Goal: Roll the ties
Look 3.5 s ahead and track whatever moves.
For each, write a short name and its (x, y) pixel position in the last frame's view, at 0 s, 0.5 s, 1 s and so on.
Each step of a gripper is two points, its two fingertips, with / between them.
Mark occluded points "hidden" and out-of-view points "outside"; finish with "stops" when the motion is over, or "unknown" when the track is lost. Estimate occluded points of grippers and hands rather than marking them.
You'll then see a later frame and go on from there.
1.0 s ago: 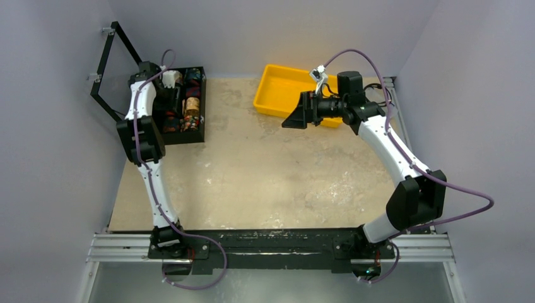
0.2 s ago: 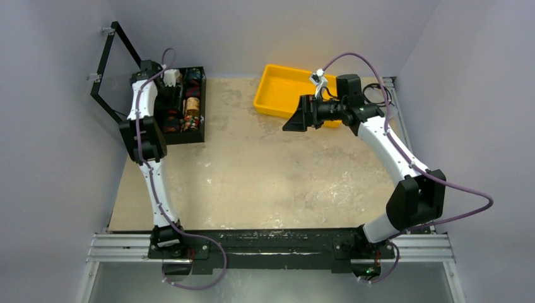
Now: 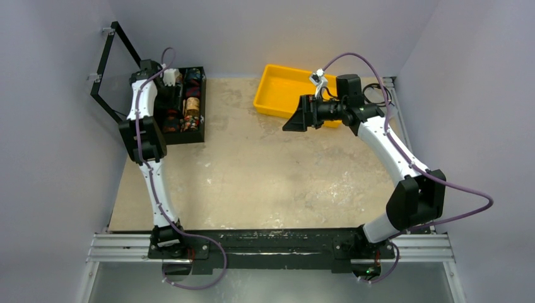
robot's left gripper: (171, 112)/(182, 112) (167, 107)/(182, 108) (162, 102)/(174, 103) (164, 101)/(172, 101) (169, 104)/(175, 105) (164, 103)/(177, 104) (150, 77)/(173, 82) (184, 105)/(206, 113)
robot's right gripper: (283, 128)/(293, 125) (283, 128)/(293, 125) (283, 128)/(293, 125) (283, 128)/(293, 125) (282, 129)/(293, 126) (282, 126)/(292, 124) (290, 119)/(303, 113) (333, 121)/(354, 114)

